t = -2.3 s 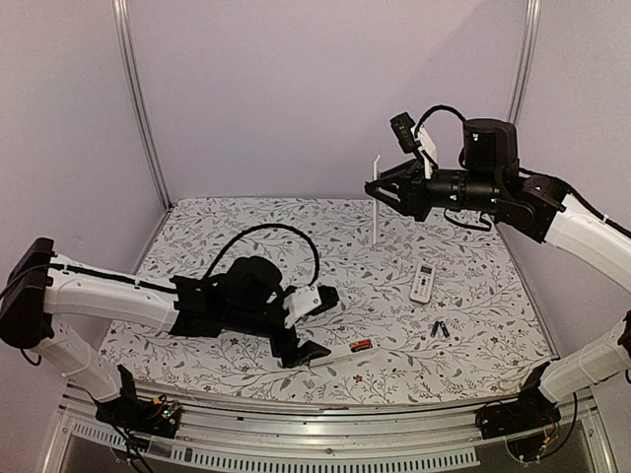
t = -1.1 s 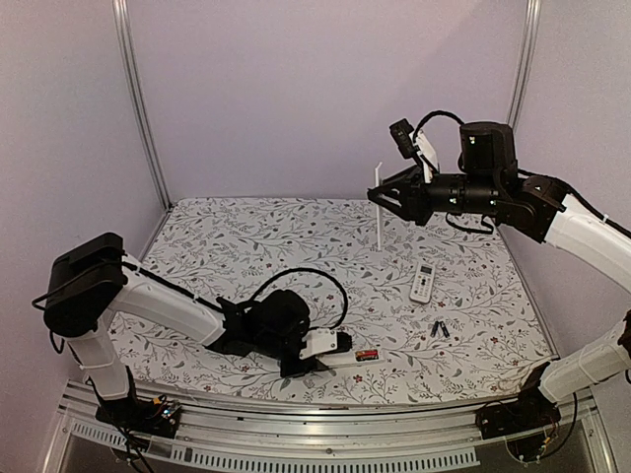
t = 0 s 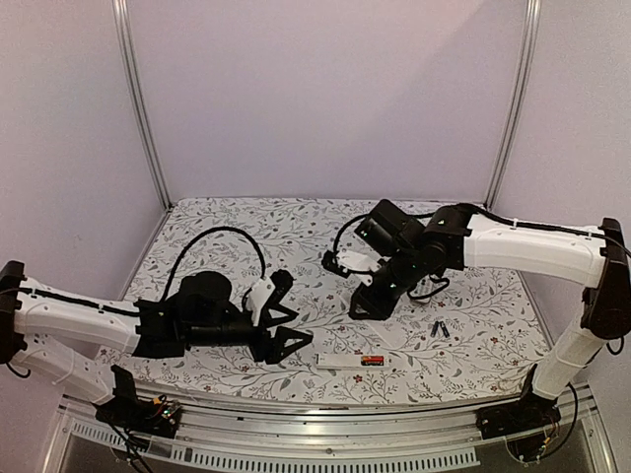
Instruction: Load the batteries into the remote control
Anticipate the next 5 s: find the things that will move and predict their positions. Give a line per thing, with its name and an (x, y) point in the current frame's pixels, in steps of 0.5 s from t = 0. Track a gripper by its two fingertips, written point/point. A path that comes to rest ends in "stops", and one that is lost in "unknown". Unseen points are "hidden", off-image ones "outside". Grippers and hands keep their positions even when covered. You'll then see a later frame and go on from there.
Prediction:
thin white battery cover: (369, 321) (360, 348) (355, 358) stops
robot's left gripper: (296, 316)/(311, 338) (249, 320)/(266, 324) (239, 321)/(258, 324) (241, 322)/(260, 327) (241, 322)/(261, 327) (241, 322)/(261, 328) (242, 322)/(262, 328) stops
robot's right gripper: (352, 316)/(357, 307) (341, 352)/(344, 341) (340, 358)/(342, 346) (337, 358)/(338, 346) (337, 362)/(338, 350) (337, 362)/(338, 351) (340, 362)/(341, 350) (341, 362)/(342, 351) (343, 365)/(345, 352) (344, 368)/(345, 353) (333, 365)/(336, 343)

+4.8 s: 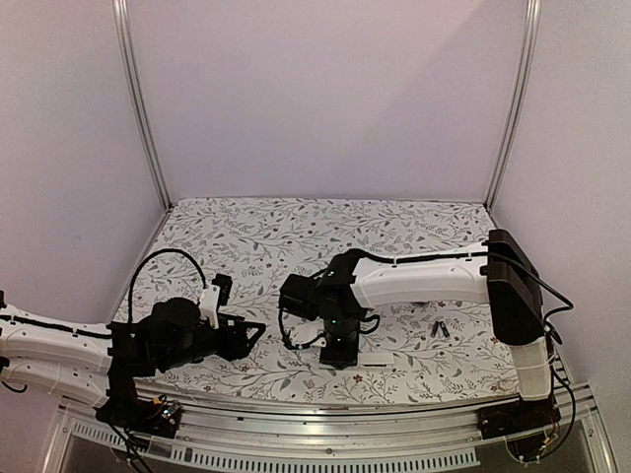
robot's left gripper: (244, 321)/(264, 327) (263, 314)/(287, 339) (326, 340)/(326, 381) (350, 343)/(347, 378) (363, 349)/(361, 375) (364, 354)/(363, 371) (364, 353)/(363, 367) (358, 344)/(357, 375) (321, 349)/(321, 379) (320, 346)/(320, 371) (325, 352)/(325, 368)
robot's right gripper: (340, 367)/(342, 349) (324, 347)/(332, 327) (390, 329)/(408, 327) (391, 339)/(408, 340) (395, 336)/(412, 337) (398, 336)/(416, 337) (399, 336)/(416, 337) (396, 338)/(412, 339) (409, 345)/(414, 345) (418, 358)/(418, 358) (410, 361)/(410, 361)

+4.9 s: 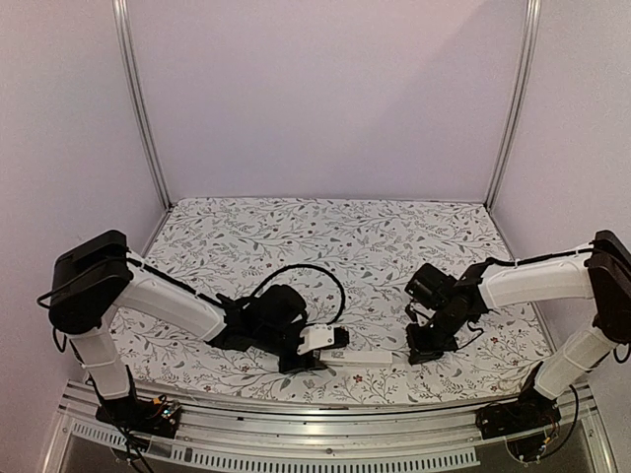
slim white remote control: (356, 360) (357, 359) (357, 359) (356, 359) (350, 359) (345, 360) stops
thin white battery cover: (356, 358) (357, 357) (357, 357) (356, 357) (350, 357) (345, 358) stops
robot's left gripper: (324, 350)/(324, 367) (327, 354)/(328, 369) (327, 353)/(329, 370) (327, 354)/(329, 370) (329, 354)/(330, 370) (317, 351)/(319, 380) (295, 348)/(295, 377) (304, 348)/(304, 372) (307, 354)/(307, 371) (312, 357)/(312, 368) (314, 358)/(314, 369)
robot's right gripper: (412, 362)/(412, 362) (408, 362)/(408, 362) (405, 357)/(405, 357) (402, 359)/(402, 359) (383, 363)/(383, 363) (405, 355)/(405, 354) (385, 347)/(396, 346) (378, 353)/(385, 353) (375, 356)/(378, 356) stops

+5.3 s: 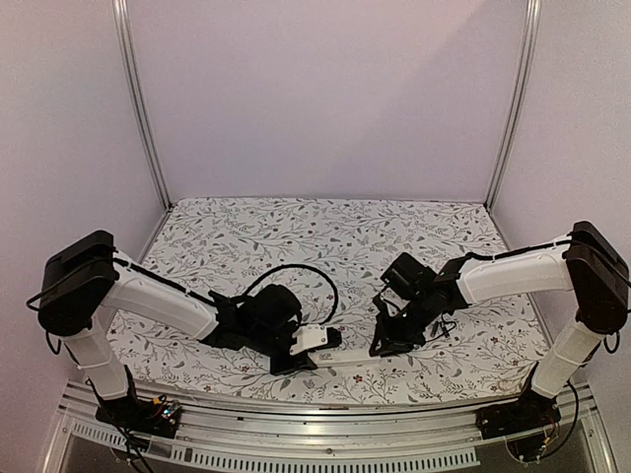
robot's left gripper: (315, 357)/(315, 368) (318, 356)/(318, 368) (318, 356)/(318, 367) (317, 356)/(318, 367) (318, 356)/(318, 367) (316, 356)/(317, 367) (310, 343)/(312, 372) (259, 263)/(277, 296) (241, 255)/(264, 283) stops
robot's right gripper: (370, 354)/(378, 355) (377, 349)/(393, 350) (405, 343)/(405, 343) (383, 357)/(383, 357) (406, 341)/(406, 341) (381, 355)/(381, 355) (389, 315)/(404, 313) (333, 334)/(345, 309) (312, 368)/(314, 333) (318, 371)/(319, 351) (324, 366)/(325, 355)

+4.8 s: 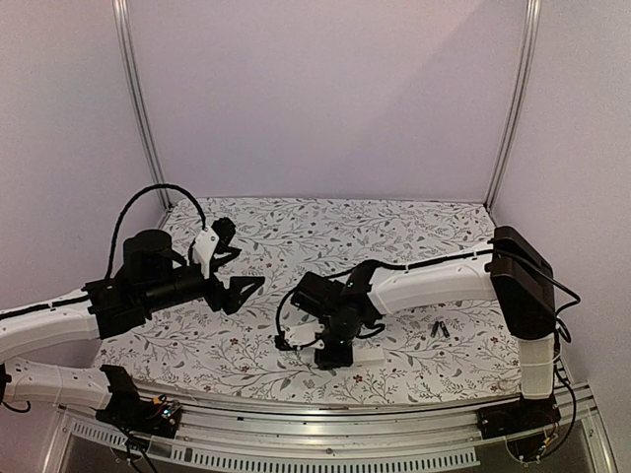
slim white remote control: (348, 358) (346, 357) (333, 252) (324, 204) (318, 167) (320, 169) (317, 172) (260, 216) (243, 263) (239, 281) (241, 281)
thin white battery cover: (348, 356) (346, 355) (334, 250) hidden hidden hidden hidden hidden hidden hidden hidden
robot's left gripper: (240, 253)/(263, 281) (239, 251)/(262, 278) (245, 231)/(265, 260) (302, 184)/(309, 224) (325, 179)/(330, 203) (328, 181)/(331, 191) (323, 185)/(326, 193) (256, 228)/(266, 229) (226, 287)/(236, 287) (234, 288)/(244, 288) (228, 289)/(251, 288)
robot's right gripper: (323, 367)/(324, 354) (320, 362)/(321, 351) (303, 244)/(309, 235) (299, 141)/(302, 132) (301, 137)/(303, 129) (303, 138)/(304, 130) (304, 155)/(320, 130) (349, 143)/(386, 134) (349, 177)/(388, 167) (351, 187)/(390, 178) (380, 202)/(420, 200)

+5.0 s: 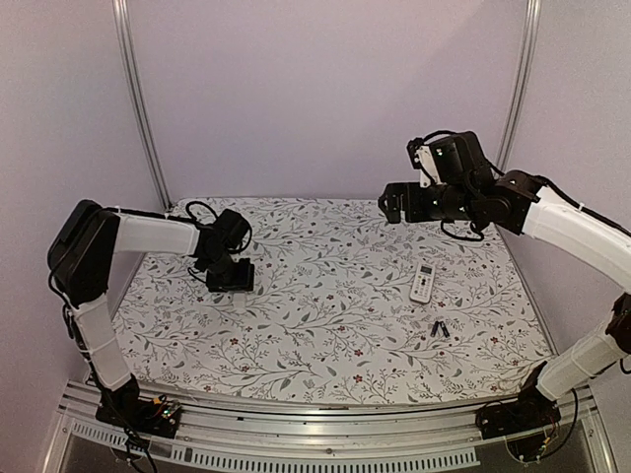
rounded white remote with display: (423, 283) (423, 283) (423, 282) (417, 268) (392, 234) (362, 203) (353, 206) (350, 202) (334, 199) (323, 195) (333, 195)
robot's left gripper: (228, 289)/(251, 288) (226, 246)/(252, 244) (230, 249)/(256, 247) (228, 247)/(254, 245) (249, 180)/(274, 188) (324, 170)/(340, 208) (345, 177)/(356, 201) (345, 174)/(356, 184) (310, 177)/(327, 175) (307, 178)/(324, 174) (279, 179)/(313, 178)
robot's right gripper: (380, 202)/(420, 200) (411, 257)/(446, 258) (411, 279)/(442, 281) (412, 284)/(429, 285) (383, 201)/(390, 197) (361, 220)/(351, 200) (352, 225)/(342, 204) (345, 216)/(341, 194) (327, 214)/(342, 193) (321, 212)/(329, 203) (322, 211)/(327, 206)

